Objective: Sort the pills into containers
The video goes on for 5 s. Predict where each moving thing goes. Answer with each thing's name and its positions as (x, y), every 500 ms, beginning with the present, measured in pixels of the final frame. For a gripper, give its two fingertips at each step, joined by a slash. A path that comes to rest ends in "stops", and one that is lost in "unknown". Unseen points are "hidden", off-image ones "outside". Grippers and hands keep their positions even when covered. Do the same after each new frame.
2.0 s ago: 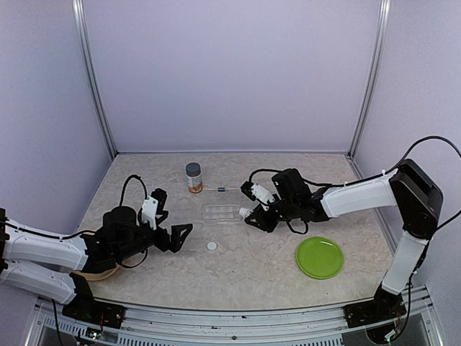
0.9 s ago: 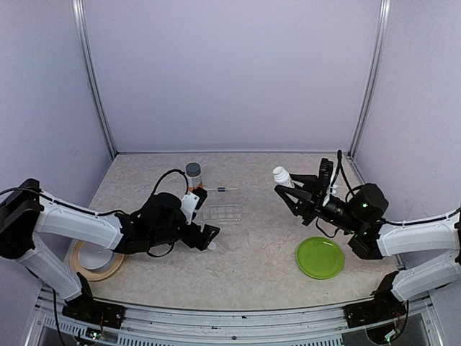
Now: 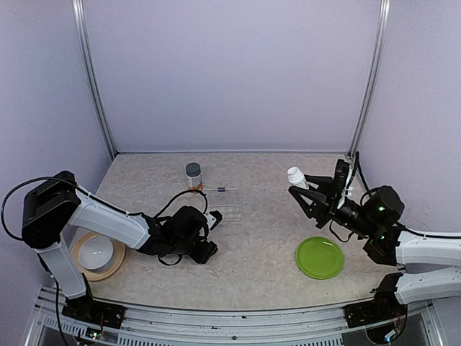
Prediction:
small white pill bottle: (298, 180) (295, 183) (291, 187) (283, 195) (267, 208) (255, 209) (256, 207) (256, 207) (255, 206) stops
white bottle cap: hidden hidden hidden hidden (229, 202) (238, 193) (243, 194) stops
robot's left gripper: (203, 240)/(216, 250) (207, 243)/(216, 249) (210, 242)/(216, 247) (217, 227)/(223, 232) (223, 201)/(229, 204) (234, 193)/(238, 195) (239, 193)/(244, 195) stops
robot's right gripper: (291, 188)/(295, 178) (287, 191)/(292, 182) (284, 195)/(289, 185) (279, 203)/(282, 192) (261, 219)/(264, 207) (248, 217)/(252, 205) (248, 216)/(252, 204) (248, 215)/(252, 204) (247, 214)/(252, 202) (246, 213)/(250, 202) (244, 210)/(250, 199)

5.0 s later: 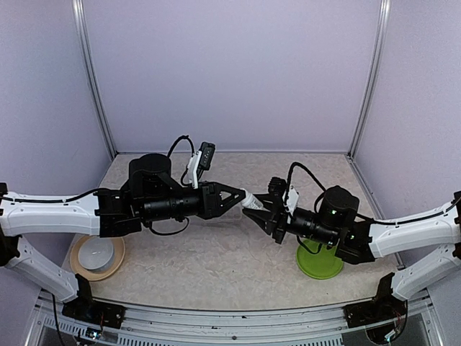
small white pill bottle: (252, 204) (252, 206) (253, 207) (253, 208) (254, 206) (248, 202) (242, 202) (238, 203) (234, 207) (237, 202) (241, 195)
white bottle cap: (243, 194) (243, 197) (243, 199) (244, 200) (245, 198) (240, 194) (235, 193) (231, 195) (227, 200) (230, 194) (234, 187)
robot's left gripper: (238, 194)/(244, 195) (237, 197)/(243, 198) (240, 197)/(244, 201) (240, 201)/(245, 209) (229, 193)/(240, 210) (233, 190)/(248, 200) (235, 189)/(251, 199) (235, 188)/(252, 198) (236, 187)/(252, 198) (232, 184)/(249, 195) (226, 181)/(245, 192)
robot's right gripper: (244, 210)/(250, 199) (243, 212)/(249, 201) (244, 217)/(249, 206) (244, 224)/(247, 212) (249, 216)/(252, 205) (240, 213)/(245, 203) (236, 213)/(241, 203) (233, 213)/(238, 203) (228, 217)/(233, 207) (229, 214)/(233, 204) (234, 206)/(240, 196)

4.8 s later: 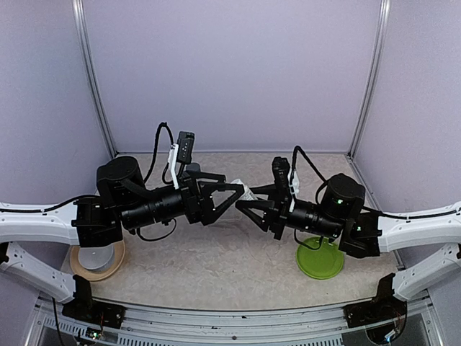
small white pill bottle: (245, 193) (235, 197) (229, 204) (229, 204) (234, 203) (237, 203) (238, 203) (239, 202) (241, 204) stops
white bottle cap: (237, 185) (228, 190) (222, 196) (222, 197) (227, 196) (230, 196) (231, 196) (232, 195) (234, 197) stops
robot's left gripper: (225, 179)/(243, 189) (228, 184)/(247, 194) (227, 186)/(247, 196) (225, 186)/(245, 196) (211, 189)/(232, 189) (218, 193)/(234, 191) (225, 192)/(232, 192) (228, 191)/(233, 191) (232, 193)/(236, 194) (234, 192)/(238, 197) (223, 186)/(234, 191)
robot's right gripper: (237, 204)/(242, 194) (230, 207)/(235, 197) (221, 212)/(227, 203) (216, 215)/(220, 206) (228, 211)/(234, 201) (230, 212)/(236, 201) (231, 213)/(237, 202) (232, 211)/(237, 201) (236, 214)/(238, 206) (240, 216)/(238, 209) (240, 216)/(241, 209)

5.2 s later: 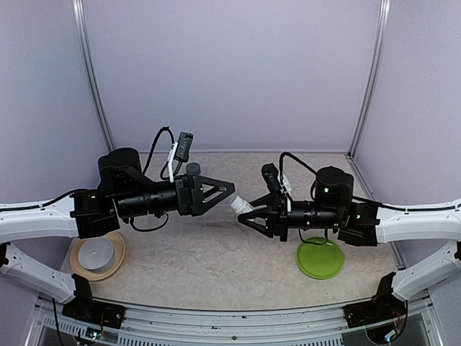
small white pill bottle: (242, 208) (251, 203) (249, 207) (244, 211) (244, 210) (245, 210) (244, 209) (241, 210) (240, 213) (244, 211) (245, 213)
white bottle cap: (235, 200) (243, 196) (242, 201) (236, 206) (236, 205) (237, 205) (236, 203) (233, 204) (232, 206) (236, 204) (237, 205)
robot's left gripper: (220, 185)/(233, 187) (226, 201)/(242, 200) (231, 198)/(245, 196) (234, 199)/(245, 197) (234, 200)/(244, 199) (235, 203)/(241, 203) (235, 202)/(239, 202) (236, 200)/(240, 201) stops
robot's right gripper: (239, 219)/(242, 210) (245, 213)/(250, 203) (243, 215)/(248, 204) (239, 222)/(244, 211) (239, 220)/(245, 209) (239, 219)/(245, 208) (237, 219)/(242, 209) (235, 220)/(238, 211) (235, 223)/(237, 214) (239, 221)/(241, 212) (241, 223)/(244, 214)

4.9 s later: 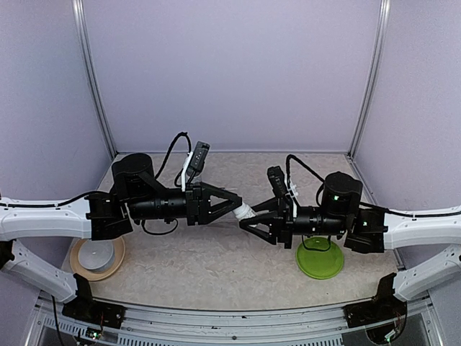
small white pill bottle: (245, 213) (246, 211) (247, 211) (246, 211) (237, 212) (219, 209) (194, 202) (176, 200) (166, 196) (163, 195) (162, 195)
white bottle cap: (237, 205) (239, 203) (239, 203) (238, 203) (231, 204) (214, 201) (193, 196) hidden hidden hidden hidden
robot's left gripper: (237, 198)/(241, 201) (238, 201)/(242, 204) (238, 201)/(241, 204) (238, 202)/(241, 204) (233, 203)/(237, 205) (209, 199)/(216, 200) (184, 193)/(192, 193) (167, 194)/(175, 194) (162, 192)/(170, 192) (156, 189)/(163, 189) (157, 190)/(164, 190)
robot's right gripper: (241, 223)/(244, 214) (242, 221)/(244, 212) (242, 220)/(244, 212) (240, 226)/(247, 206) (240, 224)/(254, 201) (247, 217)/(266, 197) (249, 217)/(268, 197) (249, 220)/(269, 200) (251, 225)/(271, 205) stops

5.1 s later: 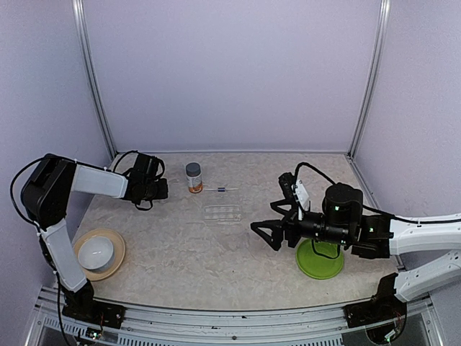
orange-labelled pill bottle with grey cap: (194, 177) (194, 177) (194, 177) (194, 177) (194, 177) (194, 177) (194, 177) (194, 179) (193, 169) (211, 178) (234, 191)
robot's left gripper: (156, 190)/(164, 189) (152, 188)/(170, 186) (152, 182)/(175, 179) (165, 165)/(188, 162) (181, 162)/(205, 163) (181, 169)/(203, 171) (188, 169)/(200, 171) (186, 171)/(199, 172) (181, 158)/(195, 158) (194, 164)/(206, 165) (224, 177)/(234, 182)
robot's right gripper: (252, 225)/(272, 206) (251, 227)/(270, 207) (251, 227)/(270, 207) (250, 228)/(269, 209) (250, 228)/(269, 208) (250, 228)/(270, 208) (251, 230)/(270, 211) (251, 230)/(270, 211) (250, 233)/(268, 213) (249, 243)/(260, 220) (267, 234)/(271, 210)

